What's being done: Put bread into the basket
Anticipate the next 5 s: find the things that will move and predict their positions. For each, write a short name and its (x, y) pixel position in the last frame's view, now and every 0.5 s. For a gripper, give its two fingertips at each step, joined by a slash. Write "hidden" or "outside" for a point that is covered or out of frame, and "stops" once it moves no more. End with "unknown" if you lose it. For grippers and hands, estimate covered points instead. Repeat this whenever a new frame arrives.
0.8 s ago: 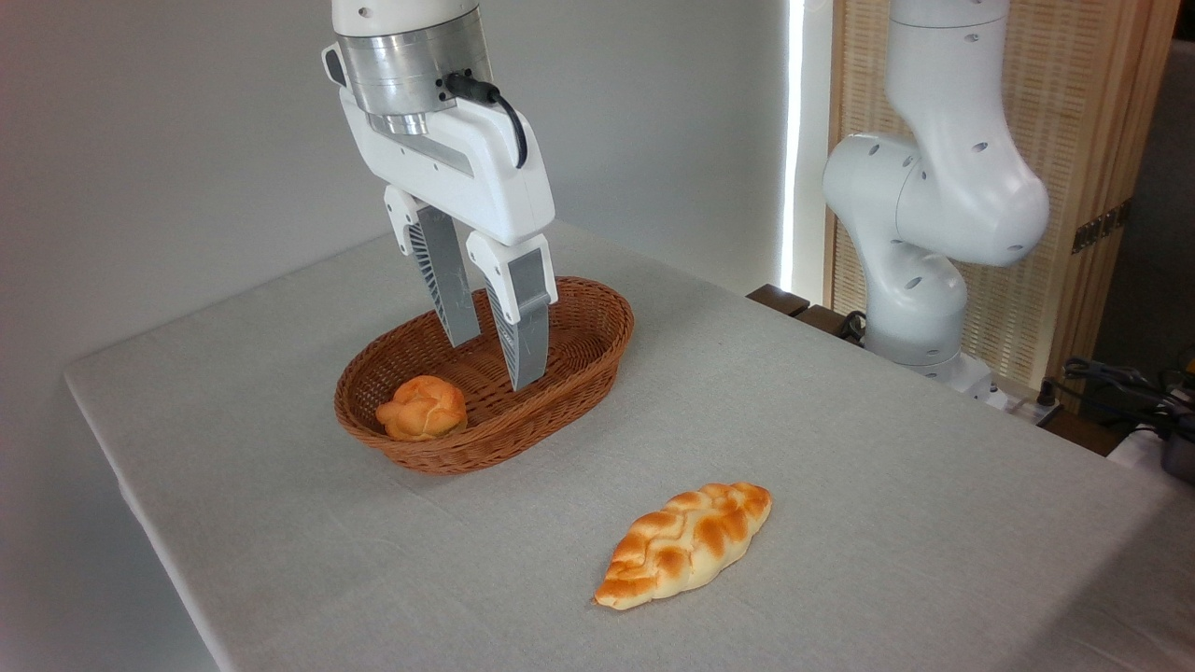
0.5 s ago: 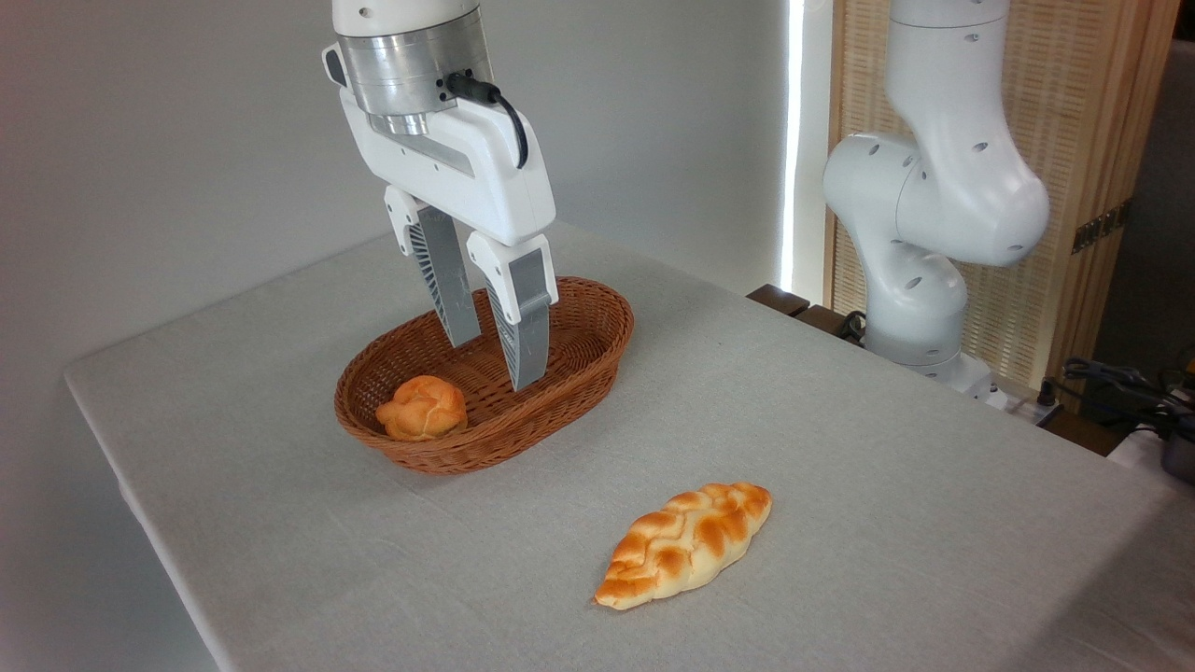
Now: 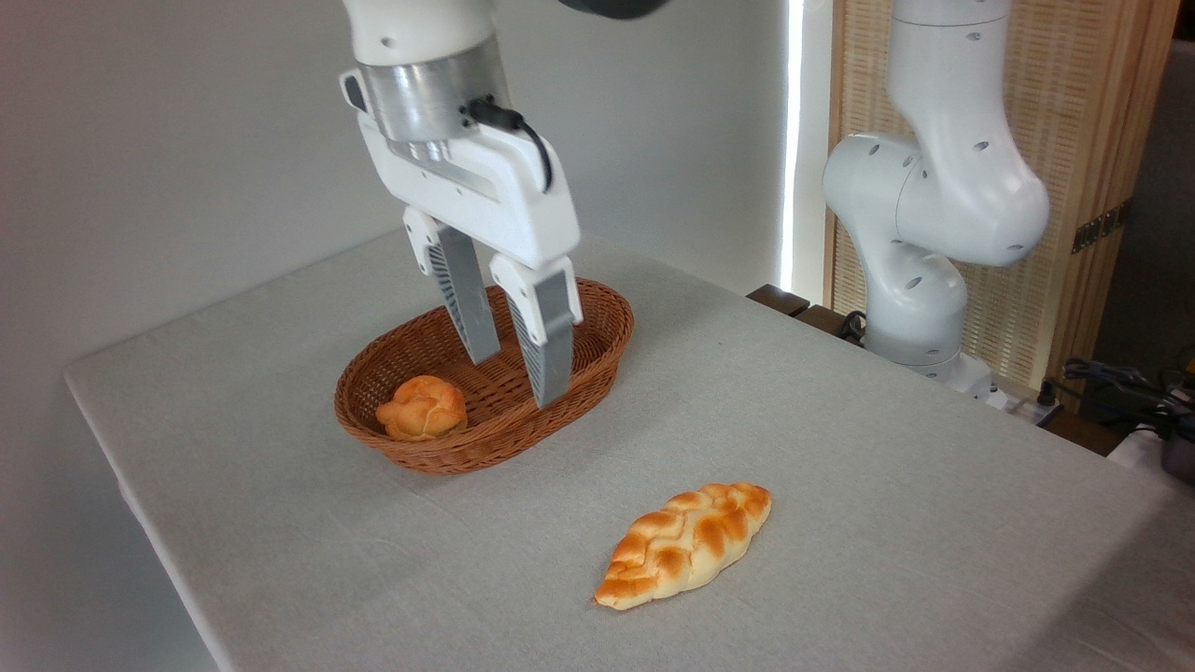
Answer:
long braided bread loaf: (683, 545) (683, 545) (683, 545) (684, 545) (685, 545) (687, 545) (636, 463) (551, 327) (525, 364) (534, 392) (534, 392)
robot gripper: (485, 360)/(551, 403) (624, 427)/(698, 470) (641, 468)/(712, 513) (657, 503)/(722, 548) (665, 515)/(720, 555) (673, 527)/(718, 561) (625, 452)/(664, 480) (540, 319)/(577, 340) (500, 338)/(555, 375) (480, 334)/(538, 366) (474, 305)/(534, 348)

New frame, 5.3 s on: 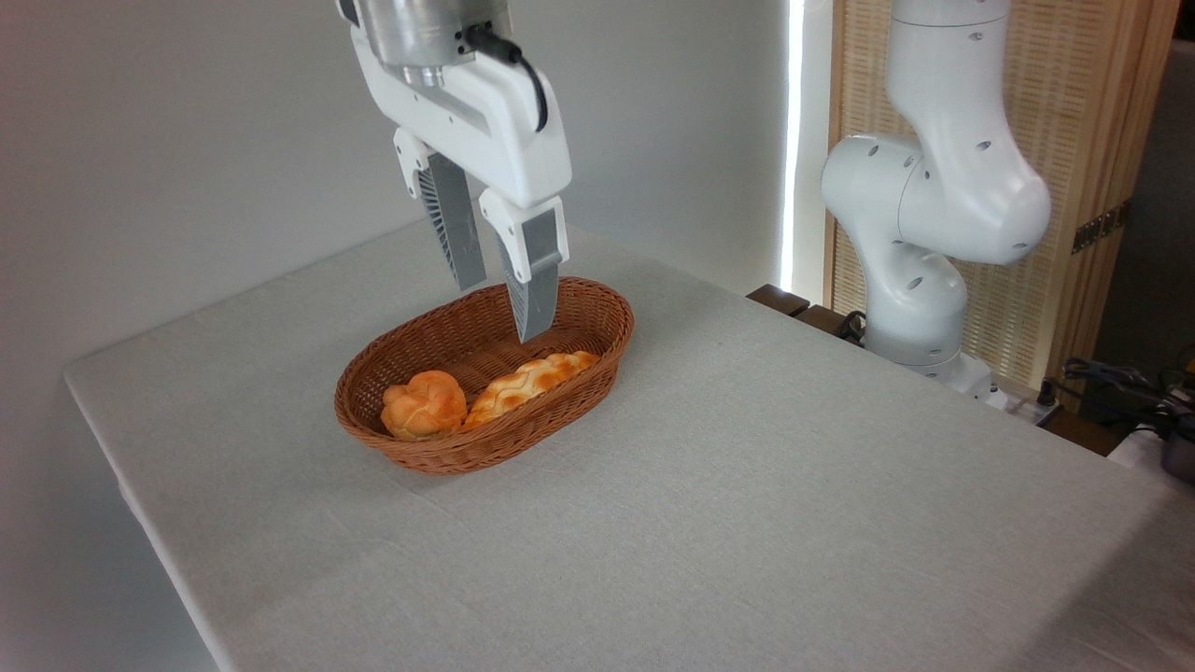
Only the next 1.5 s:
robot gripper: (470, 287)/(532, 338) (465, 305)/(524, 354) (467, 318)/(528, 364) (461, 325)/(525, 370)

